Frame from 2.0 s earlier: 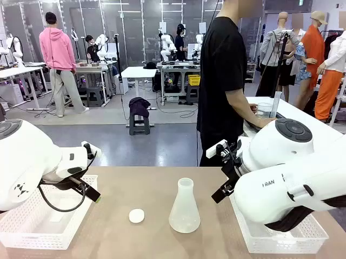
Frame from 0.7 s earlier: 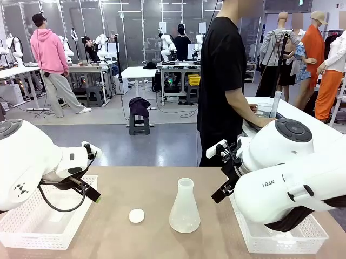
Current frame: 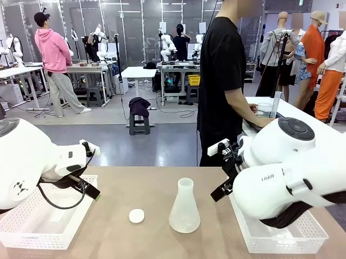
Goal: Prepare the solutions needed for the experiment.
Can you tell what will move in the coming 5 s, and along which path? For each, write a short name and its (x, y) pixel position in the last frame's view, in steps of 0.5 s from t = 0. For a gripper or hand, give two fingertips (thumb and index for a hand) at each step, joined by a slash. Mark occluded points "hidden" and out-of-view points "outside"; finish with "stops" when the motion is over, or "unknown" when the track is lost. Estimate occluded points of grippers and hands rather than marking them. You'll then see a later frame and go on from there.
clear graduated cylinder: (275, 107) (275, 107) (275, 107) (275, 108) (271, 107) (240, 106) (205, 110) (170, 114) (147, 121) (147, 131) (144, 138)
clear plastic beaker: (264, 112) (264, 112) (264, 112) (264, 112) (263, 111) (258, 110) (234, 115) (205, 121) (188, 131) (190, 144) (192, 152)
hand on the left: (273, 119)/(277, 122) (273, 119)/(277, 122) (273, 119)/(277, 124) (272, 119)/(276, 121) (270, 115)/(274, 119) (240, 114)/(243, 119) (206, 117)/(207, 124) (173, 121)/(172, 130) (152, 128)/(150, 139) (152, 139)/(148, 151) (150, 146)/(145, 159)
hand on the right: (257, 105)/(256, 111) (257, 105)/(256, 111) (257, 105)/(257, 111) (257, 105)/(257, 111) (257, 104)/(257, 110) (254, 102)/(253, 107) (232, 104)/(234, 110) (206, 108)/(211, 115) (192, 115)/(198, 122) (195, 127)/(202, 133) (197, 133)/(204, 140)
robot's left gripper: (97, 198)/(80, 187) (89, 173)/(70, 173) (63, 155)/(53, 168) (43, 143)/(45, 167) (48, 138)/(53, 165) stops
robot's right gripper: (233, 187)/(215, 199) (242, 180)/(223, 181) (248, 175)/(234, 166) (253, 165)/(249, 145) (254, 165)/(253, 143) (254, 165)/(253, 144) (259, 162)/(256, 146) (263, 146)/(264, 151) (259, 132)/(265, 146) stops

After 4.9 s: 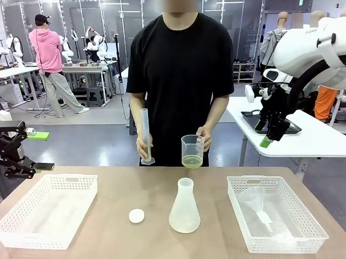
clear plastic funnel: (256, 205) (256, 205) (256, 205) (256, 205) (256, 205) (256, 205) (256, 205) (256, 205) (256, 204) (256, 203) (259, 185)
clear graduated cylinder: (146, 137) (137, 142) (129, 146) (132, 146) (136, 147) (144, 147) stops
clear plastic beaker: (192, 152) (189, 154) (185, 153) (185, 154) (185, 155) (188, 157) stops
hand on the left: (151, 145)/(147, 158) (143, 151)/(138, 163) (136, 154)/(132, 167) (139, 155)/(136, 167) (142, 155)/(139, 167) (151, 155)/(148, 167) stops
hand on the right: (198, 133)/(204, 139) (194, 134)/(201, 141) (188, 133)/(195, 140) (189, 134)/(195, 142) (190, 134)/(196, 143) (194, 136)/(200, 144) stops
robot's right gripper: (258, 132)/(262, 146) (257, 140)/(266, 156) (257, 155)/(267, 170) (254, 169)/(265, 182) (251, 179)/(262, 192) (249, 187)/(261, 198) (249, 191)/(261, 198) (255, 196)/(263, 201) (259, 200)/(260, 201) (259, 200)/(260, 200) (263, 184)/(264, 185)

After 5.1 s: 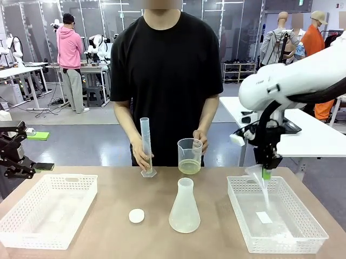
clear plastic funnel: (260, 181) (265, 144) (275, 131) (275, 131) (266, 127) (225, 117) (196, 125) (184, 132) (183, 138) (183, 144) (184, 150)
robot's right gripper: (265, 178)/(266, 179) (270, 147)/(271, 148) (279, 133)/(280, 134) (280, 133)/(280, 134) (273, 130)/(274, 131) (229, 118)/(230, 120) (199, 127)/(200, 129) (191, 136)/(192, 137) (191, 136)/(193, 138) (192, 148)/(193, 149) (191, 153)/(192, 155)

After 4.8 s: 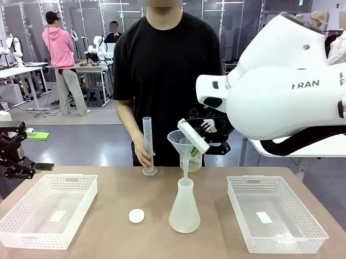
clear plastic funnel: (184, 147) (183, 154) (183, 160) (183, 166) (184, 172) (184, 176) stops
clear plastic beaker: (191, 154) (191, 154) (191, 154) (191, 154) (191, 154) (191, 154) (191, 155) (192, 155) (193, 156) (194, 156) (199, 150)
hand on the left: (155, 154)/(151, 165) (155, 154)/(151, 165) (155, 155)/(152, 166) (155, 155)/(152, 166) (155, 156)/(151, 167) (154, 156)/(151, 167) (154, 156)/(150, 168) (153, 157)/(150, 168) (153, 157)/(150, 168) (153, 157)/(149, 169) (147, 149)/(145, 163)
hand on the right: (196, 134)/(203, 141) (196, 134)/(203, 141) (196, 134)/(203, 141) (196, 134)/(203, 141) (196, 134)/(203, 141) (196, 134)/(203, 141) (196, 134)/(203, 142) (197, 135)/(204, 142) (197, 135)/(205, 143) (198, 136)/(205, 143) (204, 129)/(211, 137)
robot's right gripper: (192, 151)/(193, 153) (190, 157)/(191, 159) (189, 164)/(190, 165) (190, 170)/(191, 172) (188, 172)/(193, 178) (187, 170)/(194, 180) (187, 170)/(194, 180) (187, 170)/(194, 180) (191, 152)/(198, 162) (237, 144)/(246, 155) (246, 147)/(256, 158)

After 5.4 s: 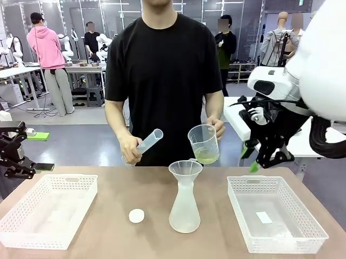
clear graduated cylinder: (143, 147) (147, 150) (147, 151) (147, 150) (147, 148) (147, 145) (148, 142) (149, 139) (150, 140) (151, 141) (145, 143)
clear plastic beaker: (204, 144) (209, 146) (209, 148) (210, 149) (210, 149) (210, 149) (209, 148) (208, 147) (208, 144) (208, 140) (200, 146)
hand on the left: (142, 141)/(140, 156) (145, 144)/(142, 158) (147, 144)/(141, 156) (148, 143)/(141, 154) (148, 141)/(140, 152) (148, 137)/(140, 148) (149, 134)/(140, 145) (150, 131)/(140, 141) (150, 133)/(143, 145) (150, 136)/(146, 148) (148, 143)/(147, 156)
hand on the right: (210, 122)/(216, 129) (211, 122)/(217, 128) (207, 126)/(214, 131) (204, 130)/(211, 133) (201, 131)/(209, 133) (198, 131)/(205, 132) (195, 132)/(202, 132) (189, 133)/(194, 132) (198, 125)/(204, 127) (207, 118)/(213, 123) (204, 126)/(210, 133)
robot's right gripper: (244, 158)/(251, 169) (244, 192)/(246, 200) (250, 191)/(248, 189) (251, 192)/(248, 189) (248, 186)/(245, 178) (248, 183)/(248, 160) stops

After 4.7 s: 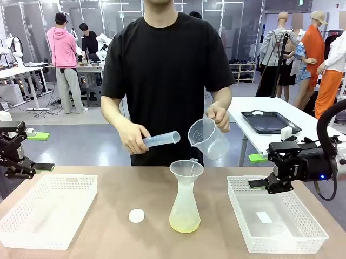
clear graduated cylinder: (151, 142) (141, 144) (137, 143) (149, 144) (189, 134) (232, 158) (246, 173) stops
clear plastic beaker: (208, 139) (195, 151) (199, 150) (207, 150) (246, 153) (269, 174) (271, 190) stops
hand on the left: (150, 137)/(148, 150) (147, 148)/(146, 160) (144, 148)/(142, 161) (151, 148)/(154, 159) (193, 137)/(196, 150) (237, 160)/(237, 173) (247, 177)/(246, 189) (228, 172)/(228, 182) (170, 154)/(165, 159) (158, 153)/(153, 157) (155, 153)/(150, 156)
hand on the right: (210, 115)/(217, 121) (201, 133)/(204, 140) (197, 131)/(204, 135) (205, 130)/(212, 135) (242, 135)/(251, 140) (264, 155)/(272, 160) (270, 169)/(278, 173) (262, 168)/(269, 173) (208, 159)/(212, 164) (200, 158)/(204, 163) (195, 157)/(199, 162)
robot's right gripper: (249, 185)/(249, 160) (249, 185)/(249, 160) (249, 185)/(249, 160) (245, 172)/(237, 154) (237, 156)/(218, 151) (242, 152)/(220, 153) (239, 155)/(218, 155) (223, 164)/(204, 163) (213, 163)/(195, 163) (209, 166)/(191, 166) (206, 171)/(189, 170)

